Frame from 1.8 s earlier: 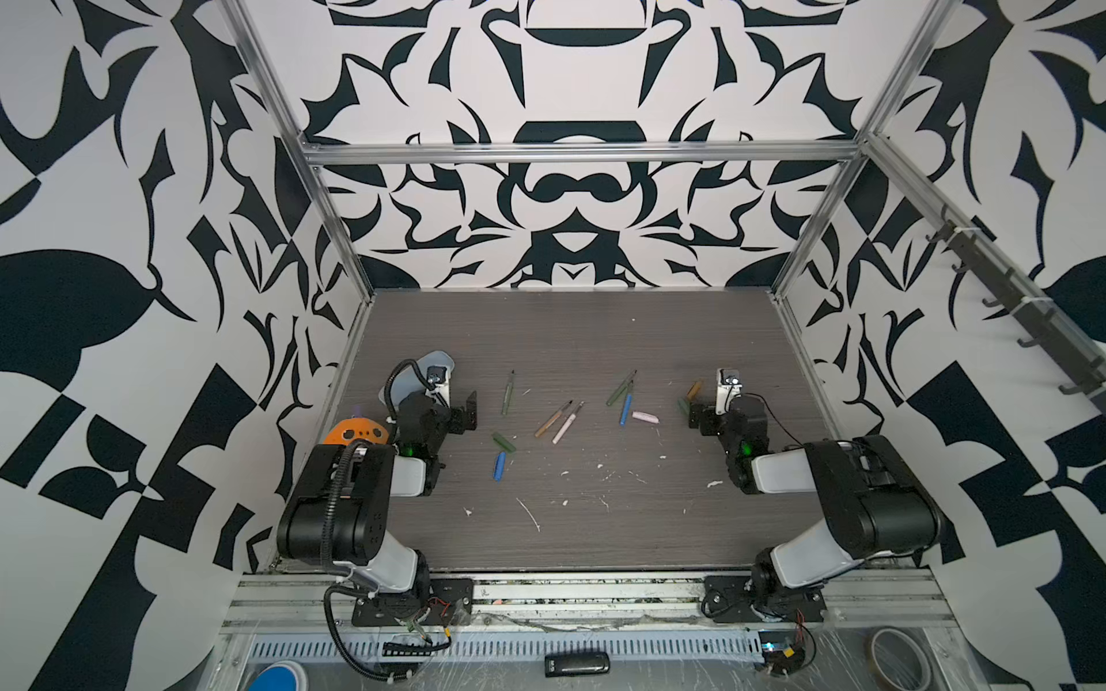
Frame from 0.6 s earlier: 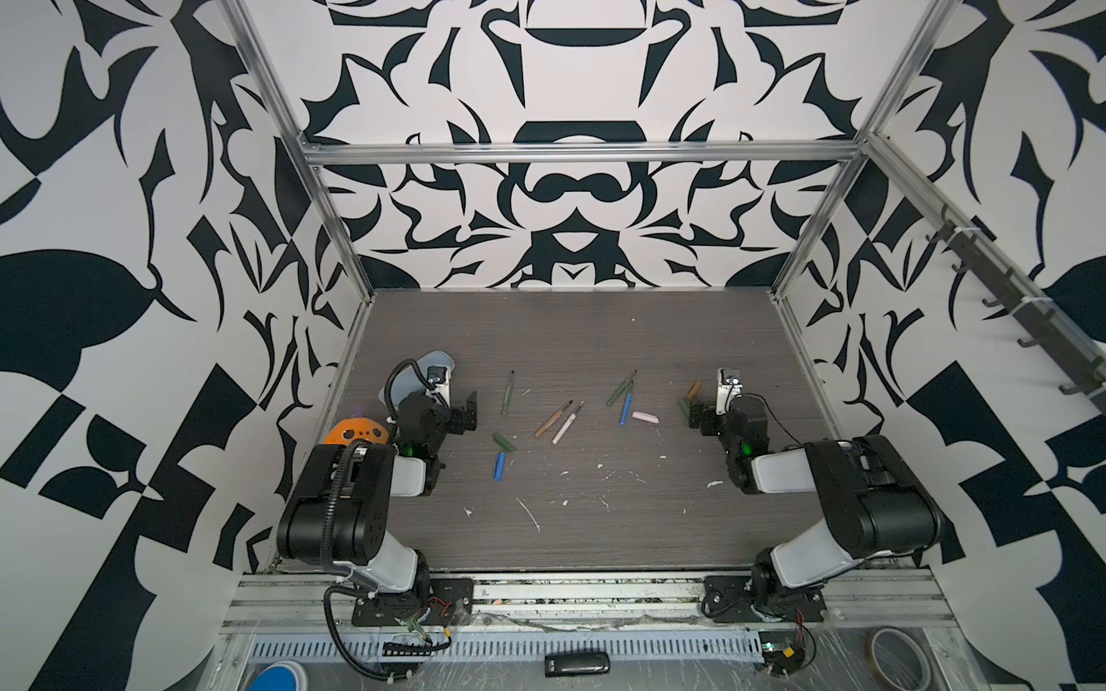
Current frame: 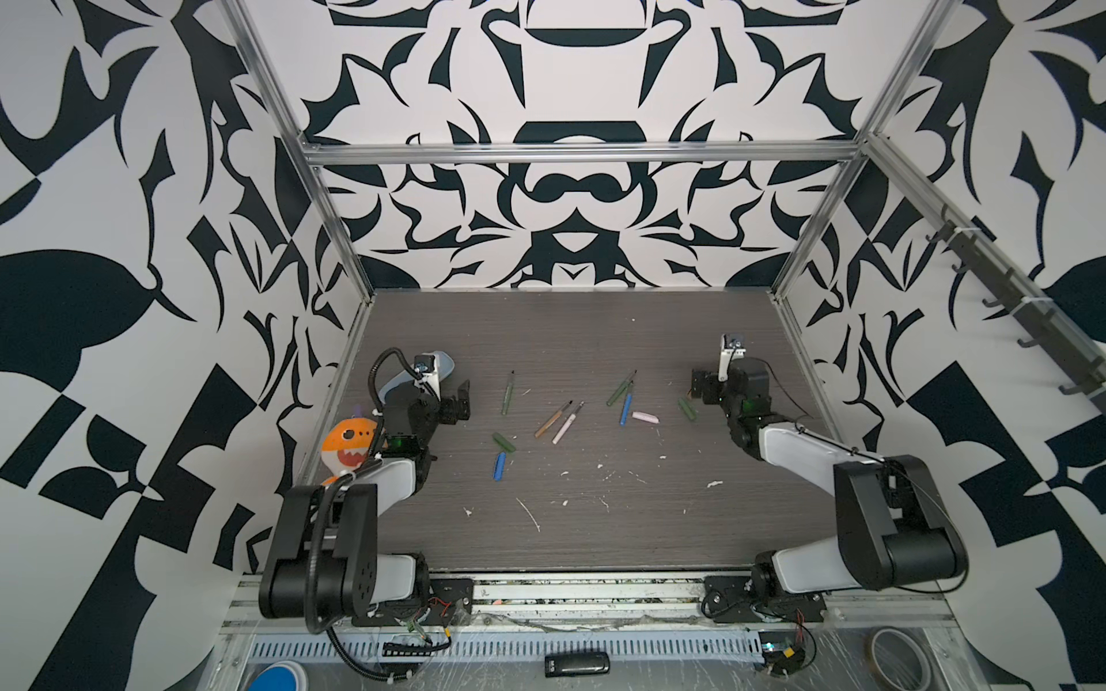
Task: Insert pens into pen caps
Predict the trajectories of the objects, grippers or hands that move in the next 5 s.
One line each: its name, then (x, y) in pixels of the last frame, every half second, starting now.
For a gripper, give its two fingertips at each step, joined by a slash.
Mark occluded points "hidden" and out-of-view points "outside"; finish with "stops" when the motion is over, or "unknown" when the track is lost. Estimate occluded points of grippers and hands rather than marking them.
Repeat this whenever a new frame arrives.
pink pen: (567, 425) (567, 425) (567, 425) (567, 425) (567, 425) (567, 425) (567, 425) (567, 425) (567, 425) hidden (600, 408)
robot's left gripper: (426, 379)/(467, 382) (395, 340)/(433, 321) (430, 383)/(454, 358) (511, 378)/(534, 373) (559, 406)/(571, 409) (557, 430)/(571, 437) (556, 430)/(569, 436) (557, 430)/(563, 434) (559, 432)/(562, 434) (572, 430)/(576, 432) (593, 425)/(596, 427)
robot's right gripper: (698, 369)/(741, 369) (726, 345)/(753, 356) (703, 374)/(717, 379) (669, 391)/(681, 392) (661, 405)/(673, 405) (659, 418)/(672, 418) (661, 421)/(669, 421) (662, 423)/(667, 423) (663, 424)/(668, 424) (648, 412)/(663, 413) (614, 414)/(629, 414)

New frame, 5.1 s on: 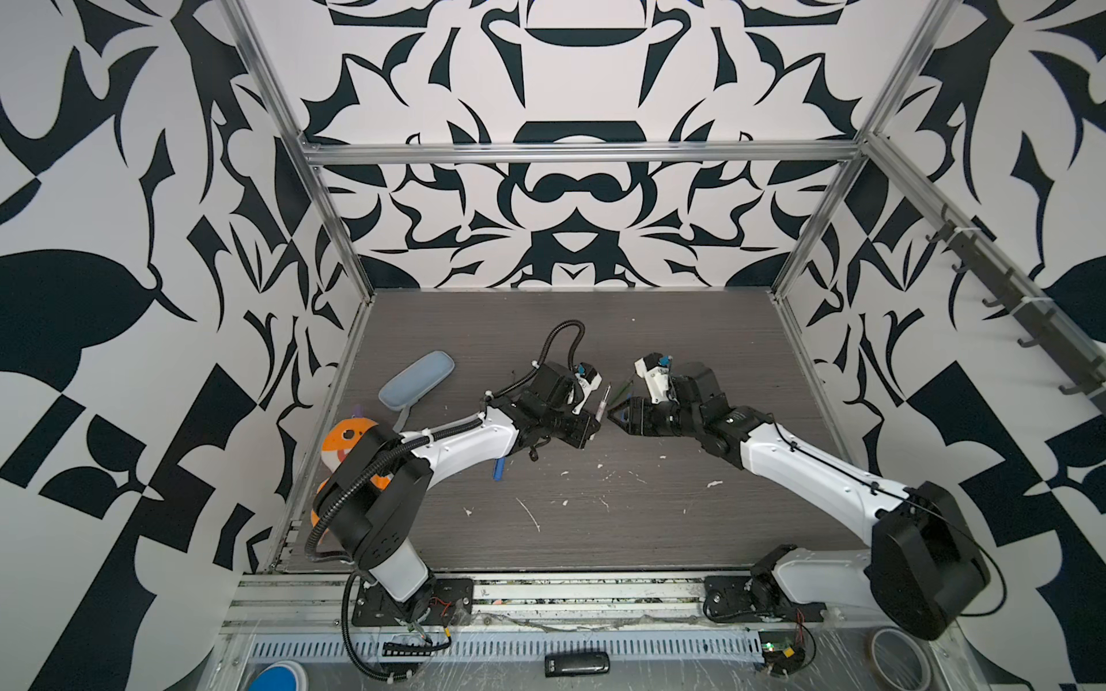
pink pen: (601, 408) (605, 420) (607, 422) (605, 420) (605, 418) (593, 406) (592, 405) (586, 411) (583, 418) stops
robot's right gripper: (610, 413)/(624, 415) (603, 409)/(613, 411) (604, 410)/(607, 410) (602, 410)/(605, 411) (600, 411)/(607, 413) (637, 388)/(656, 391) (645, 403)/(669, 405) (639, 410)/(661, 411) (635, 419)/(657, 419) (641, 427)/(664, 425) (630, 440)/(653, 435)

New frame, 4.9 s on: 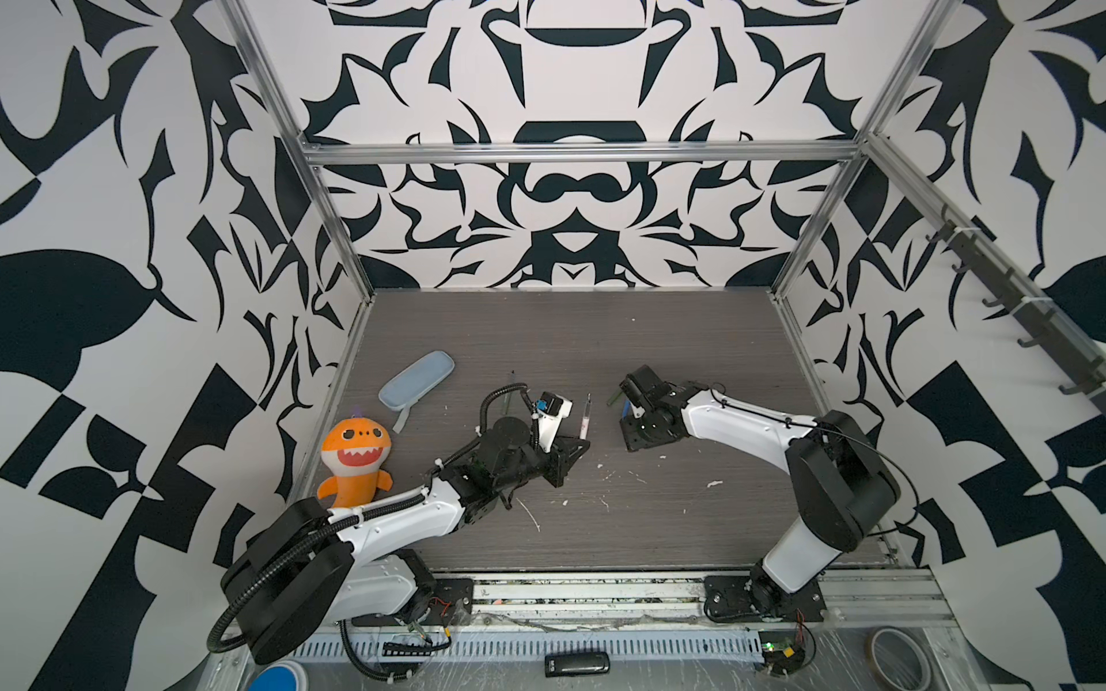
robot's right gripper: (628, 439)/(651, 434) (644, 436)/(666, 432) (646, 423)/(667, 419) (650, 403)/(670, 399) (643, 412)/(662, 408) (653, 436)/(674, 431) (662, 442)/(683, 439) (659, 435)/(680, 433) (657, 436)/(681, 430) (657, 422)/(675, 419) (663, 426)/(672, 426)

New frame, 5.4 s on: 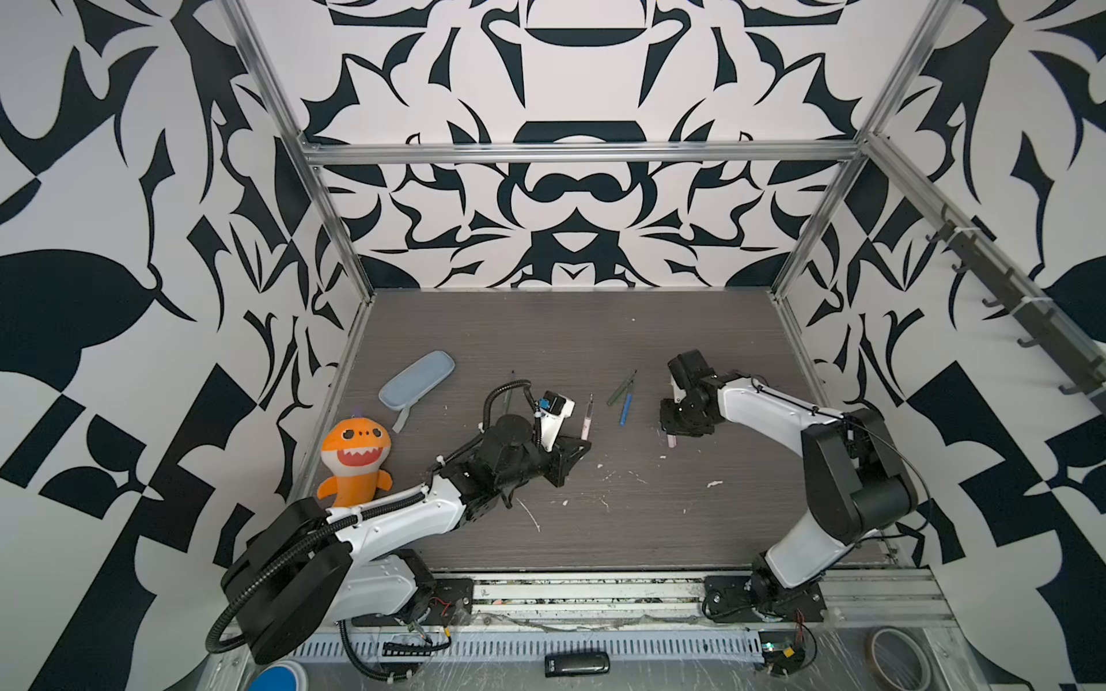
pink pen cap: (670, 435) (676, 437) (677, 436) (675, 434) (672, 430) (668, 423) (664, 415) (630, 395) (601, 380) stops
robot's right gripper: (666, 427)/(677, 428) (673, 432)/(680, 433) (672, 433)/(680, 434) (666, 431)/(679, 433) (672, 429)/(681, 431) (671, 430)/(676, 432) (659, 410)/(663, 411) (619, 391)/(623, 390) (600, 376)/(603, 375) (601, 370)/(605, 369) (601, 380)/(605, 379)

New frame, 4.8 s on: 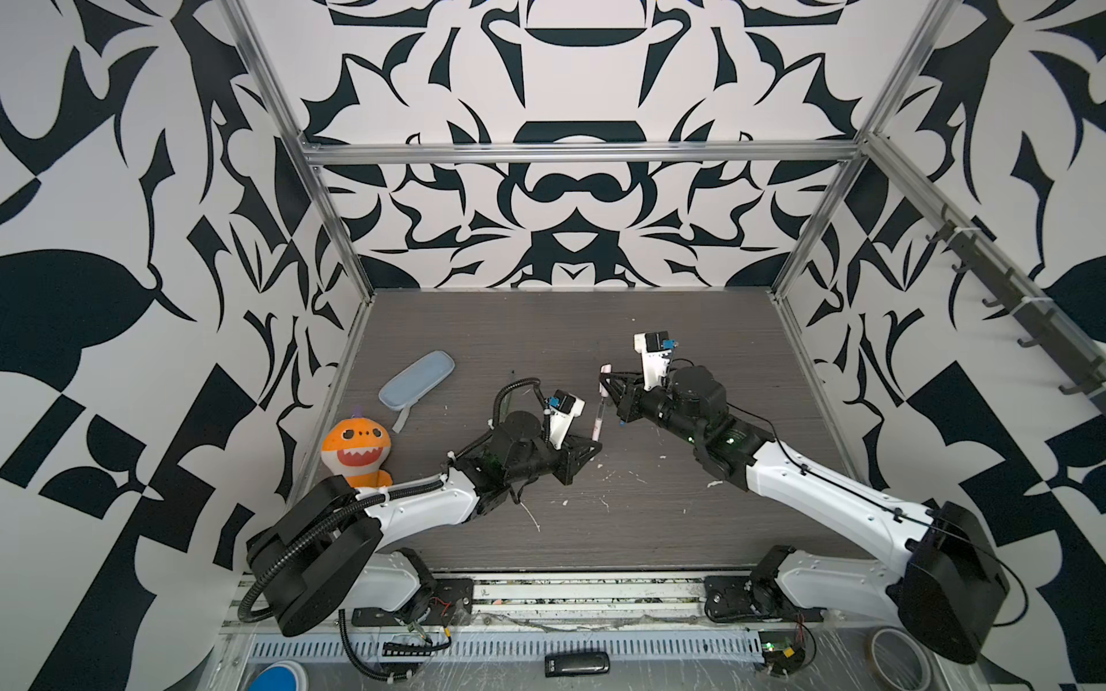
robot's right gripper: (602, 377)/(605, 376) (600, 382)/(603, 381) (600, 383)/(603, 382) (601, 381)/(604, 380) (601, 381)/(605, 381) (599, 379)/(603, 378) (602, 382)/(606, 381) (598, 397)/(604, 395) (606, 400)/(621, 394) (593, 373)/(603, 370) (595, 377)/(603, 375)

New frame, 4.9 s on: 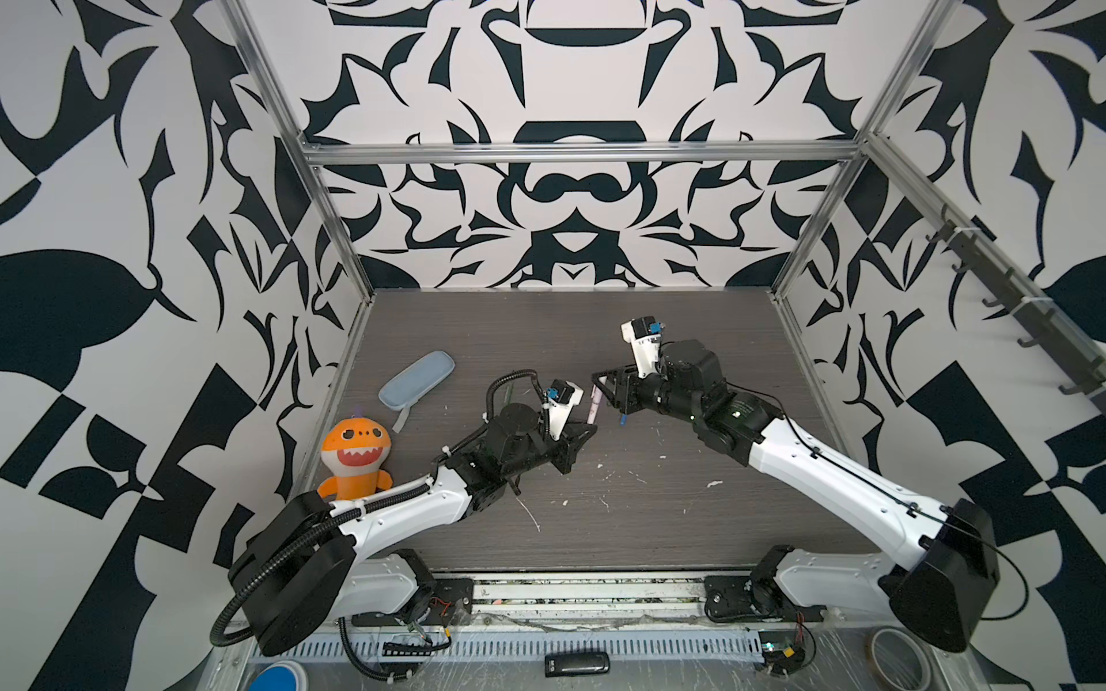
pink pen: (593, 411) (593, 410) (591, 408) (589, 403) (583, 389) (573, 388) (570, 389) (572, 389) (574, 387) (582, 354) (582, 365)
pink pen cap: (596, 390) (596, 389) (596, 387) (594, 382) (585, 369) (572, 366) (568, 366) (571, 366) (572, 365) (584, 321) (584, 340)
robot's left gripper: (591, 423)/(594, 426) (590, 423)/(594, 426) (589, 420)/(593, 422) (586, 416)/(589, 419) (584, 416)/(587, 418) (575, 406)/(578, 407) (575, 405)/(578, 407) (579, 406)/(581, 407) (577, 406)/(587, 411) (547, 418)/(572, 428) (523, 432)/(552, 435)
robot's right gripper: (594, 376)/(605, 374) (593, 379)/(597, 378) (593, 377)/(596, 376) (591, 377)/(594, 376) (588, 376)/(592, 375) (579, 365)/(597, 357) (587, 389)/(605, 380) (567, 397)/(575, 393) (567, 394)/(570, 392) (579, 349)/(582, 348) (578, 364)/(582, 364)

